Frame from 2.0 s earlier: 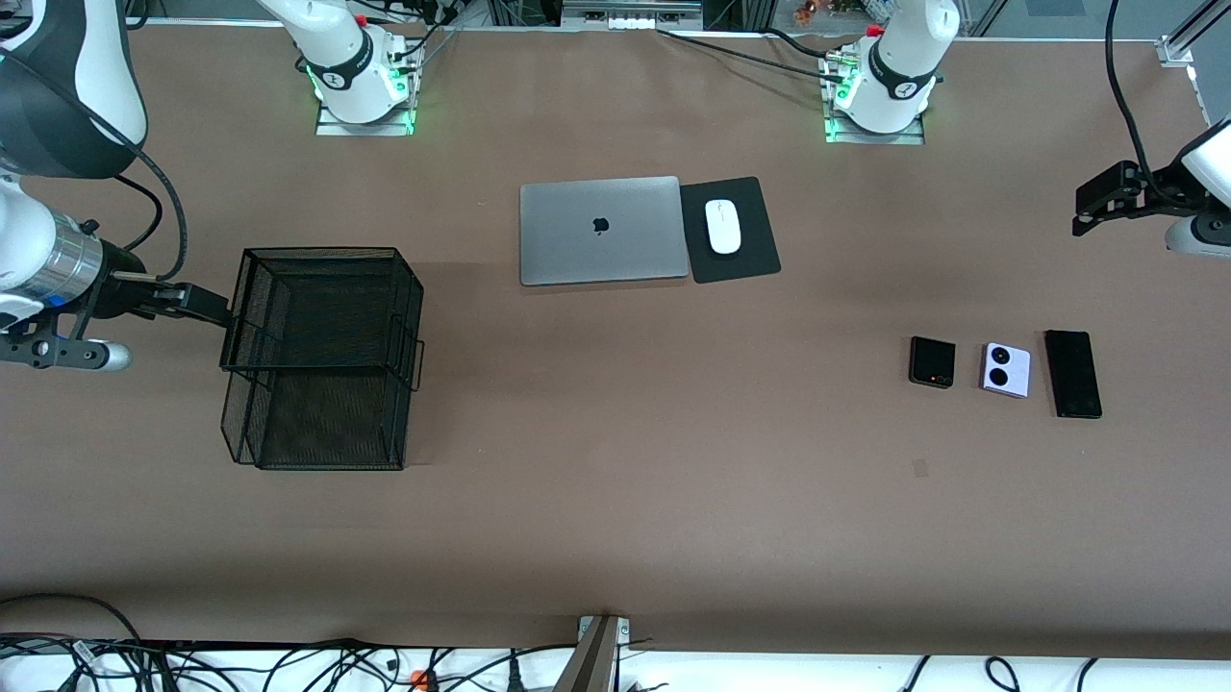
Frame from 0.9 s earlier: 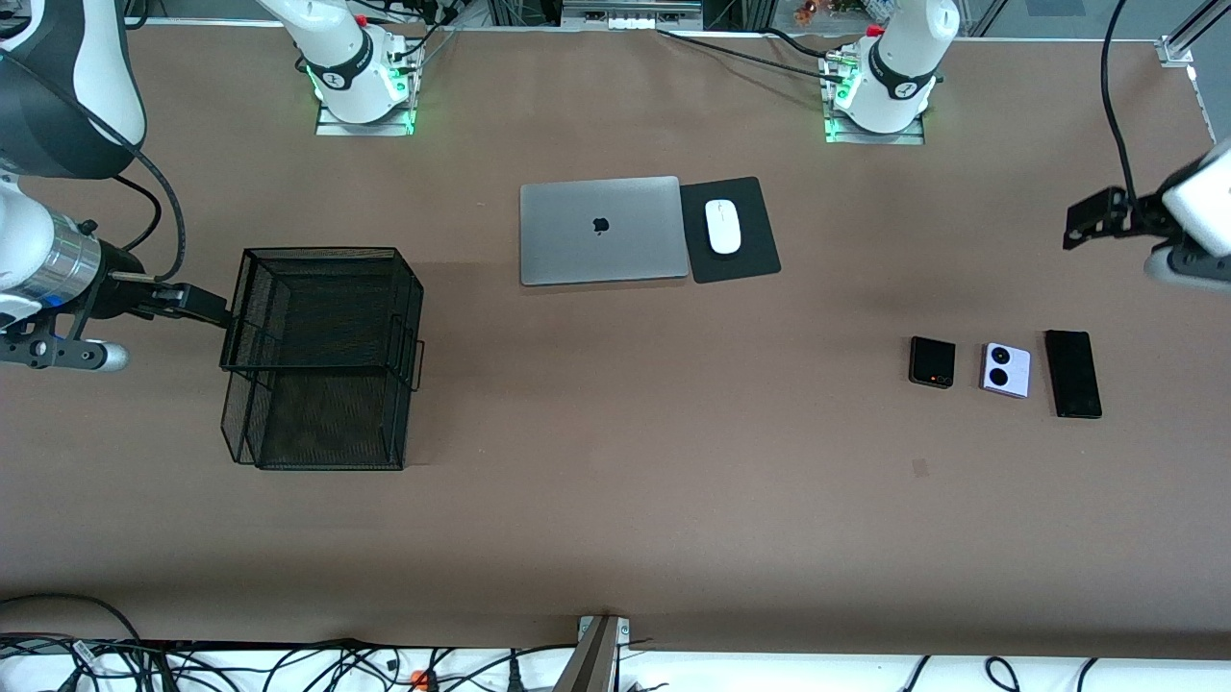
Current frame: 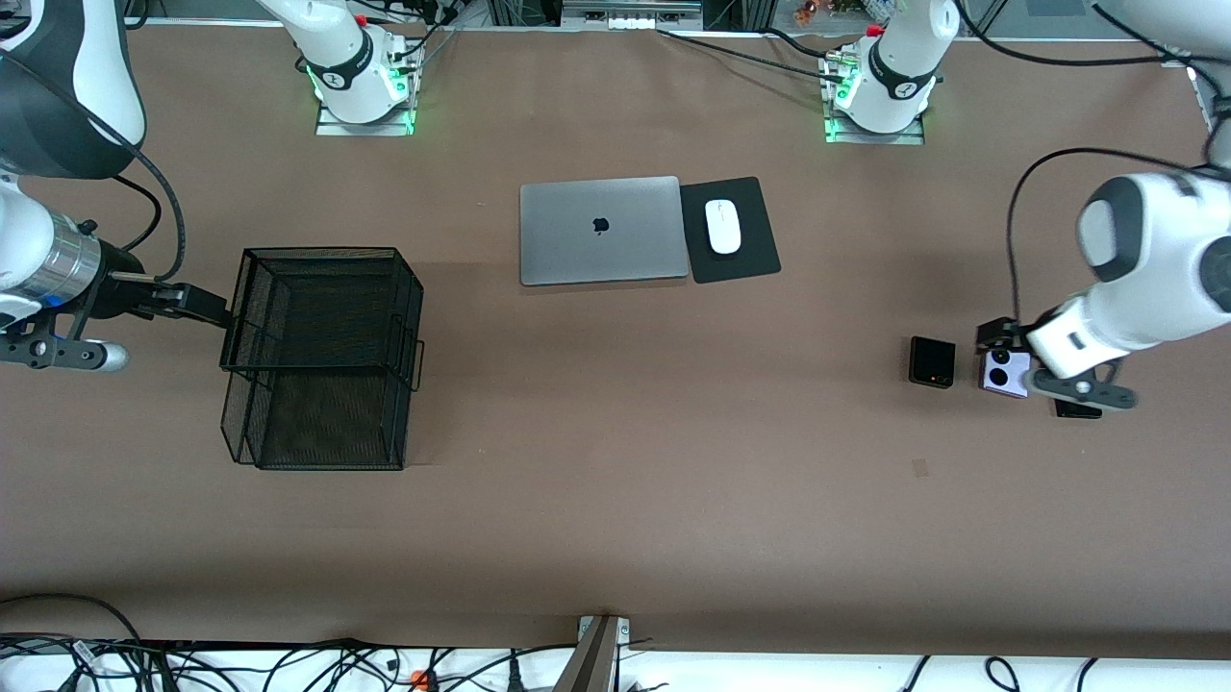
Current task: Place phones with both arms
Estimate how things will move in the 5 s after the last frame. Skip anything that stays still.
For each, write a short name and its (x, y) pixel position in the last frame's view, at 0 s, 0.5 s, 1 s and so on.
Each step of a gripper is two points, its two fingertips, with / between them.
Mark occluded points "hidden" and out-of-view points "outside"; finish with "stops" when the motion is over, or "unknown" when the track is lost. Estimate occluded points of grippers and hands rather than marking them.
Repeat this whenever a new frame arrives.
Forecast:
small black folded phone: (931, 361) (931, 361) (931, 361) (931, 361) (930, 361) (928, 361) (927, 361) (927, 361) (903, 374) (808, 375) hidden
robot's left gripper: (983, 349)/(1042, 362) (928, 359)/(979, 373) (915, 360)/(964, 373) (914, 354)/(963, 366) (910, 355)/(958, 364) (899, 354)/(946, 363) (902, 358)/(944, 365) (904, 358)/(944, 365) (885, 371)/(927, 376) (775, 371)/(818, 372) (678, 374)/(722, 376)

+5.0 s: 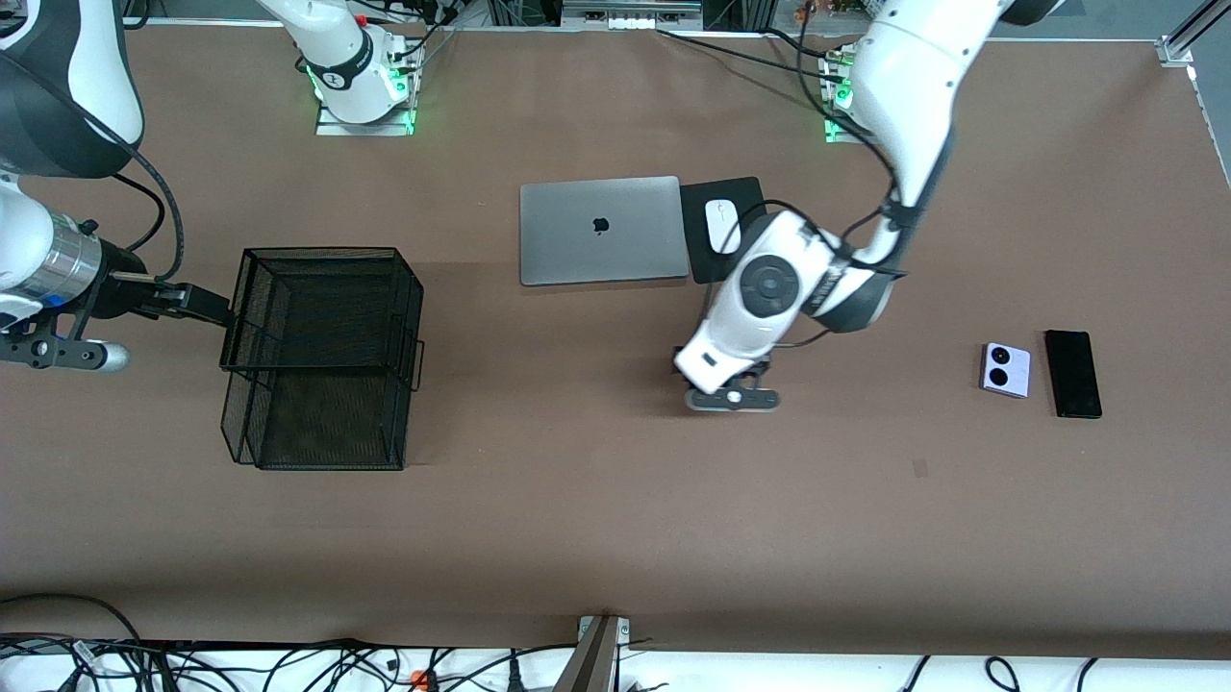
robot's left gripper: (687, 375)/(730, 376) (606, 356)/(647, 360) (586, 380)/(627, 380) (574, 378)/(622, 378) (585, 380)/(636, 377) (684, 387)/(739, 389) (821, 370)/(879, 382) (932, 369)/(989, 389) (978, 363)/(1029, 389) (998, 360)/(1050, 383) (989, 367)/(1039, 388)
robot's right gripper: (162, 313)/(228, 321) (162, 313)/(228, 321) (162, 313)/(228, 321) (162, 313)/(228, 321) (161, 313)/(227, 321) (228, 324)/(292, 329) (445, 378)/(503, 380) (541, 393)/(595, 393) (565, 396)/(616, 394) stops

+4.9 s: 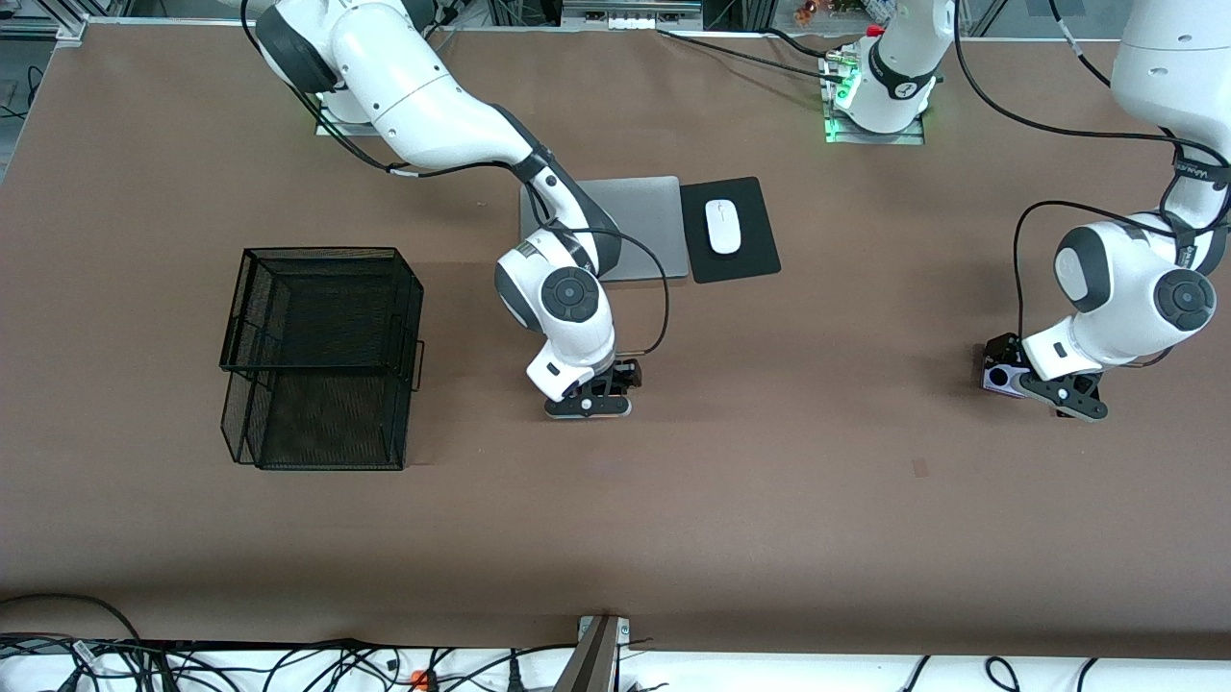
small black folded phone: (600, 384) (585, 391) (570, 397) (555, 403) (459, 369) (358, 332) (276, 302) (283, 304) stops
lavender folded phone: (1006, 369) (1006, 369) (1006, 369) (1006, 369) (1003, 370) (1001, 372) (991, 375) (942, 386) (824, 374) (754, 367) (650, 371)
robot's left gripper: (990, 366)/(1040, 387) (994, 367)/(1044, 386) (990, 369)/(1039, 384) (986, 369)/(1035, 382) (980, 371)/(1029, 382) (984, 373)/(1026, 382) (968, 373)/(1010, 381) (914, 391)/(956, 394) (806, 384)/(850, 384) (695, 370)/(740, 367) (635, 366)/(679, 367)
robot's right gripper: (572, 390)/(622, 389) (574, 387)/(623, 386) (578, 389)/(619, 388) (523, 411)/(567, 416) (323, 392)/(377, 398) (246, 330)/(298, 332) (256, 300)/(302, 301) (261, 305)/(309, 306) (243, 313)/(300, 315) (194, 310)/(258, 313) (193, 312)/(256, 316)

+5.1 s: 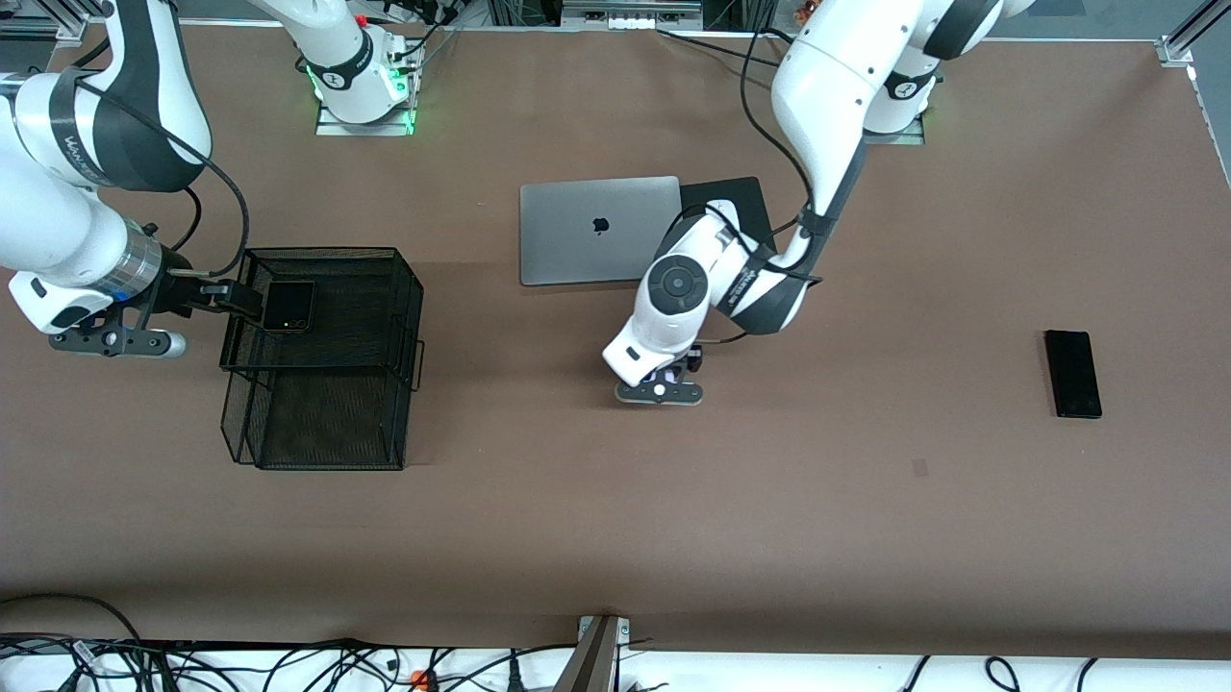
robot's left gripper: (627, 367)/(671, 370) (610, 380)/(653, 381) (605, 385)/(655, 383) (668, 377)/(723, 377) (795, 373)/(852, 384) (944, 371)/(1006, 389) (1024, 362)/(1086, 379) (1060, 355)/(1120, 363) (1048, 365)/(1102, 371) stops
robot's right gripper: (193, 312)/(256, 316) (193, 312)/(257, 316) (194, 312)/(257, 316) (202, 312)/(267, 315) (365, 326)/(430, 332) (525, 373)/(583, 380) (598, 384)/(650, 386) stops

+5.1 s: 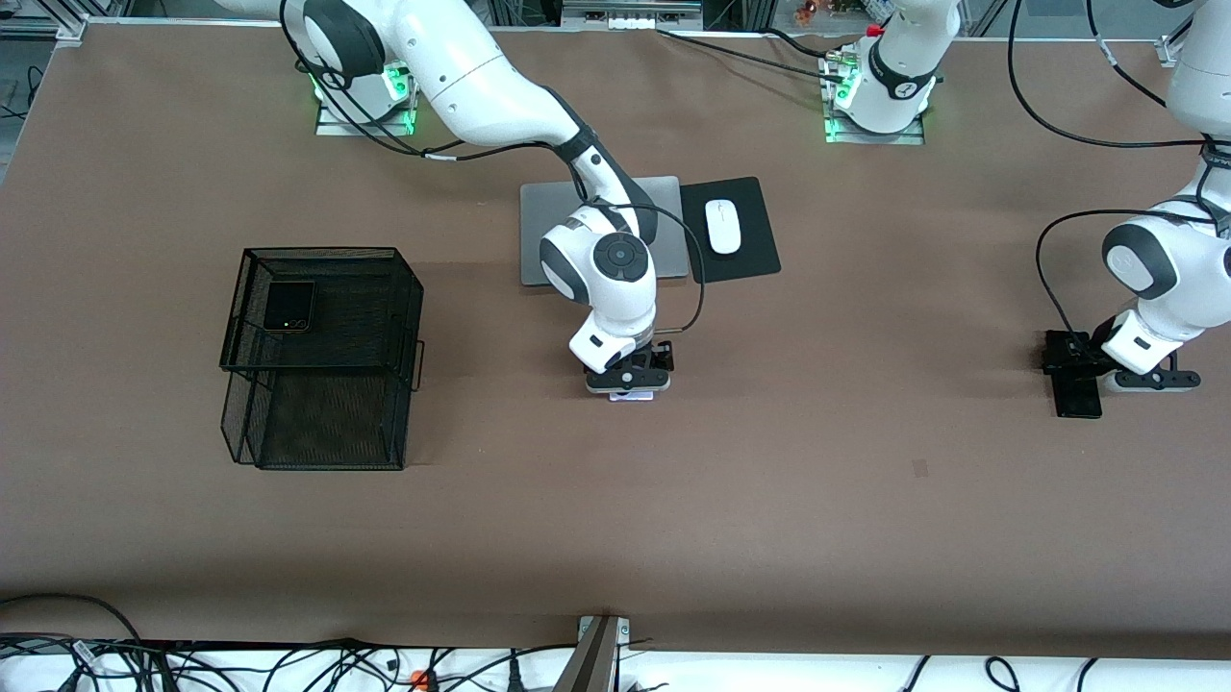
lavender folded phone: (631, 375) (631, 375) (537, 410) (436, 413) (336, 415) (312, 415) stops
long black smartphone: (1073, 373) (1077, 375) (1077, 379) (1057, 385) (1036, 391) (980, 398) (884, 396) (796, 392) (716, 390) (652, 393) (650, 400)
robot's left gripper: (1048, 371)/(1096, 370) (1055, 374)/(1094, 373) (1056, 377)/(1094, 374) (1050, 382)/(1088, 379) (1026, 391)/(1062, 385) (953, 398)/(992, 394) (852, 394)/(893, 388) (755, 383)/(796, 378) (656, 370)/(697, 367) (629, 392)/(669, 388) (626, 400)/(666, 396)
robot's right gripper: (605, 378)/(653, 376) (607, 379)/(650, 378) (503, 408)/(554, 411) (312, 425)/(369, 426) (290, 411)/(339, 415) (291, 412)/(338, 416) (290, 407)/(336, 411) (292, 404)/(338, 409) (283, 410)/(337, 415) (249, 399)/(307, 405) (227, 373)/(288, 379)

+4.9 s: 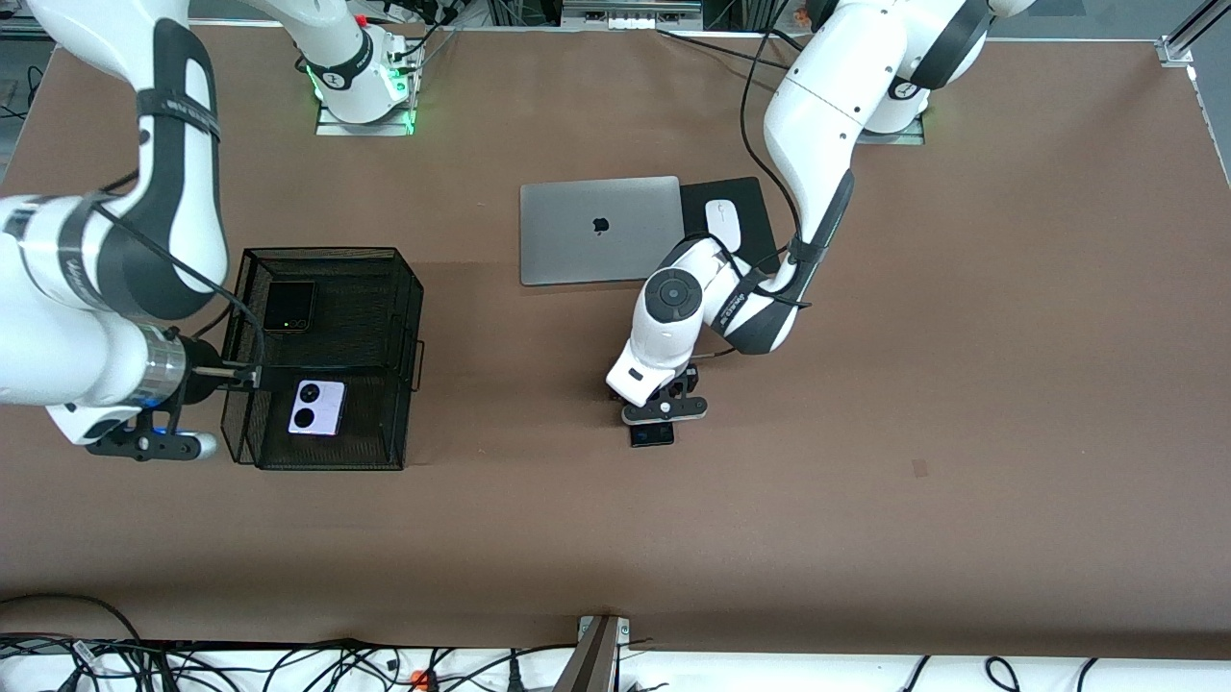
robot's left gripper: (626, 399)/(666, 395) (625, 401)/(674, 396) (695, 408)/(749, 402) (834, 394)/(898, 394) (966, 354)/(1039, 355) (1007, 319)/(1086, 322) (1029, 273)/(1112, 276) (1021, 244)/(1103, 250) stops
robot's right gripper: (228, 377)/(289, 382) (229, 371)/(290, 379) (259, 370)/(321, 375) (411, 389)/(473, 395) (547, 385)/(603, 387) (606, 383)/(657, 382) (622, 380)/(672, 376) stops

